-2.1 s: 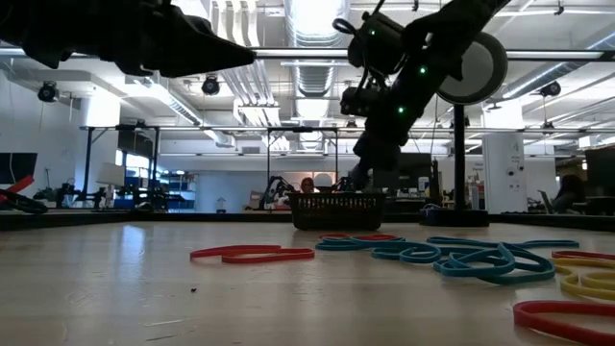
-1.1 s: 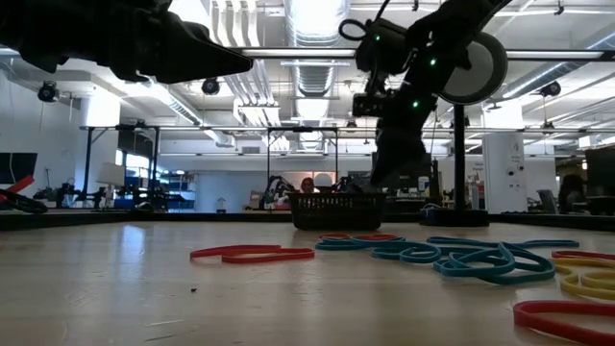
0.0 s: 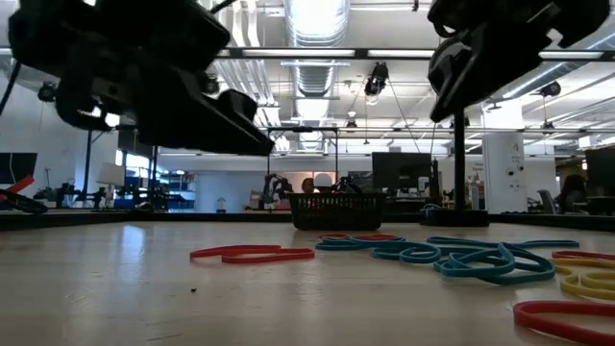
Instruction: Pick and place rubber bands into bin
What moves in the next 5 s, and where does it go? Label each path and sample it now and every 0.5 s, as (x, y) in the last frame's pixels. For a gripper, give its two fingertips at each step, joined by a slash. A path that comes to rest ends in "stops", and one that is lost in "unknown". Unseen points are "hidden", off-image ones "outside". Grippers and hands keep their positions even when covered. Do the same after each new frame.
teal rubber band: (363, 244) (363, 244) (363, 244) (363, 243) (363, 241) (366, 232) (365, 218) (352, 218) (347, 226) stops
teal rubber band: (399, 249) (399, 249) (399, 249) (399, 249) (399, 249) (398, 241) (384, 231) (358, 233) (347, 237) (343, 239) (343, 241)
robot's left gripper: (271, 150)/(255, 147) (346, 226)/(333, 238) (366, 224)/(356, 235) (360, 236)/(349, 245) (350, 243)/(344, 248) (355, 237)/(354, 237) (370, 161)/(370, 161) (329, 202)/(329, 202) (301, 226)/(301, 226) (303, 226)/(303, 226) (323, 215)/(317, 219)
robot's right gripper: (445, 112)/(434, 119) (475, 108)/(463, 114) (494, 98)/(482, 102) (488, 99)/(479, 102) (483, 99)/(476, 101) (483, 100)/(477, 102) (490, 115)/(483, 116) (490, 116)/(484, 117) stops

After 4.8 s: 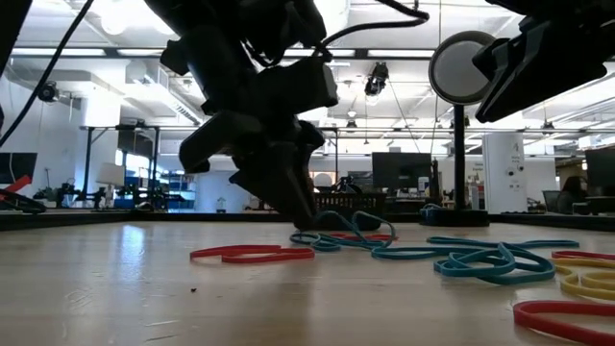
teal rubber band: (348, 228) (349, 228) (350, 228) (344, 192) (360, 127) (365, 130) (357, 142) (356, 163) (353, 103) (337, 54) (315, 57)
teal rubber band: (342, 240) (344, 241) (346, 242) (346, 235) (355, 211) (363, 249) (365, 252) (363, 253) (371, 234) (376, 234) (377, 251)
robot's left gripper: (311, 222)/(307, 225) (323, 226)/(317, 230) (328, 223)/(327, 223) (336, 148)/(336, 148) (352, 54)/(352, 54) (347, 32)/(347, 32) (337, 51)/(337, 51) (327, 84)/(327, 84) (279, 4)/(279, 4) outside (315, 53)/(315, 53)
robot's right gripper: (487, 119)/(481, 120) (487, 119)/(481, 120) (488, 121)/(482, 122) (489, 124)/(483, 125) (490, 125)/(484, 126) (468, 98)/(462, 100) (449, 120)/(440, 124) (400, 257)/(393, 257) (411, 268)/(404, 268) stops

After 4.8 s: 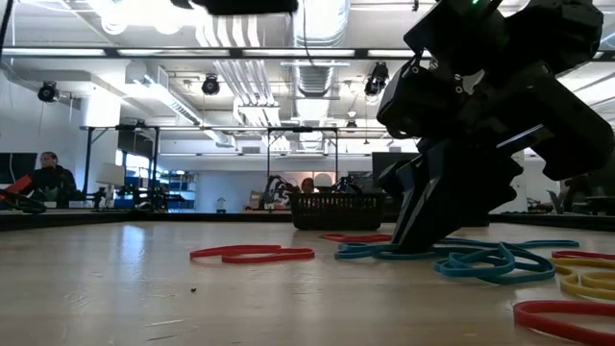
teal rubber band: (315, 34) (316, 92) (316, 151) (316, 186) hidden hidden hidden hidden hidden hidden hidden
teal rubber band: (377, 251) (377, 251) (377, 251) (377, 251) (377, 251) (377, 251) (377, 251) (377, 250) (363, 183) (349, 117) (329, 139)
robot's left gripper: (296, 8)/(296, 8) (331, 101)/(331, 101) (322, 129)/(322, 129) (312, 160)/(314, 164) (315, 106)/(317, 109) (297, 117)/(297, 119) (297, 112)/(295, 113) (288, 96)/(282, 93) (253, 126)/(240, 121) (265, 120)/(247, 111) (272, 140)/(251, 134)
robot's right gripper: (412, 270)/(405, 270) (408, 267)/(401, 267) (407, 266)/(401, 266) (405, 265)/(399, 265) (402, 250)/(394, 249) (397, 226)/(390, 227) (401, 262)/(394, 262) (391, 257)/(391, 257) (354, 109)/(354, 109) (341, 64)/(341, 64) (327, 105)/(327, 105)

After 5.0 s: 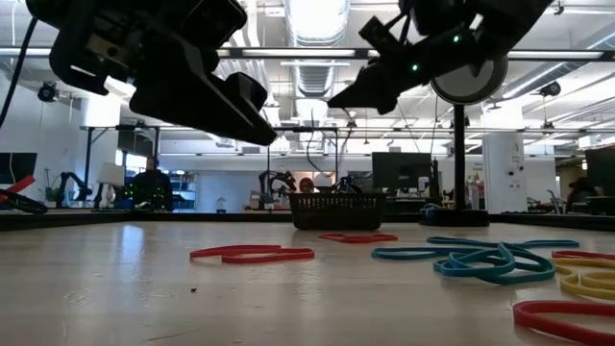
teal rubber band: (329, 139) (336, 174) (341, 195) hidden hidden hidden hidden hidden hidden hidden hidden
red rubber band: (253, 254) (253, 254) (253, 254) (253, 254) (253, 254) (254, 254) (264, 251) (291, 211) (325, 146) (321, 158) (318, 175)
robot's left gripper: (272, 140)/(251, 134) (269, 144)/(248, 139) (269, 145)/(247, 140) (266, 149)/(244, 145) (257, 199)/(235, 200) (266, 258)/(246, 262) (262, 267)/(261, 268) (318, 189)/(318, 189) (335, 98)/(335, 98) (328, 124)/(328, 124) (330, 151)/(330, 151)
robot's right gripper: (327, 105)/(327, 105) (324, 170)/(324, 170) (341, 198)/(341, 198) (332, 179)/(332, 179) (322, 149)/(317, 151) (374, 132)/(366, 136) (424, 132)/(416, 134) (444, 129)/(436, 130) stops

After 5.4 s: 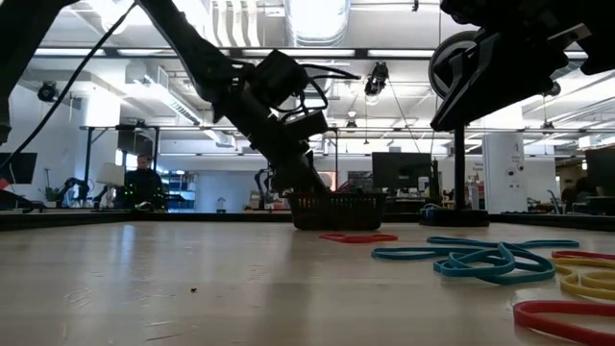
teal rubber band: (502, 243) (502, 243) (502, 243) (502, 243) (500, 243) (496, 243) (465, 233) (415, 217) (337, 174) (333, 181) (324, 170)
robot's left gripper: (325, 194)/(325, 194) (327, 188)/(328, 189) (325, 149)/(326, 151) (300, 122)/(292, 119) (276, 127)/(261, 122) (277, 126)/(262, 122) (276, 128)/(260, 124) (273, 133)/(257, 129) (270, 136)/(254, 133) (263, 146)/(247, 144) (264, 145)/(248, 142)
robot's right gripper: (442, 128)/(436, 129) (443, 131)/(437, 131) (460, 173)/(454, 171) (471, 205)/(464, 206) (483, 224)/(472, 226) (461, 278)/(455, 269) (444, 266)/(444, 265) (367, 185)/(367, 185) (325, 128)/(325, 128) (328, 149)/(328, 149) (315, 130)/(315, 130)

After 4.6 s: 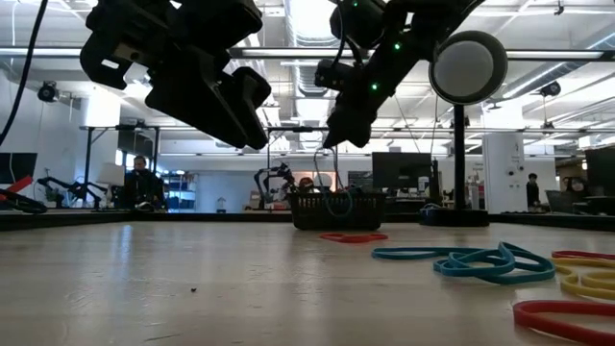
teal rubber band: (332, 183) (321, 167) (322, 173) (331, 189) (336, 196) hidden hidden hidden hidden hidden hidden
robot's left gripper: (263, 146)/(247, 144) (264, 146)/(248, 143) (263, 146)/(247, 144) (266, 144)/(250, 141) (268, 142)/(252, 139) (268, 142)/(252, 139) (268, 142)/(252, 139) (296, 139)/(283, 138) (351, 204)/(346, 209) (353, 239)/(352, 240) (343, 247)/(343, 247)
robot's right gripper: (326, 147)/(326, 147) (312, 124)/(312, 124) (316, 140)/(316, 140) (333, 180)/(333, 180) (336, 183)/(336, 183) (342, 194)/(342, 194) (341, 186)/(343, 184) (375, 148)/(373, 150) (456, 134)/(445, 142) (495, 140)/(482, 148) (494, 142)/(482, 149)

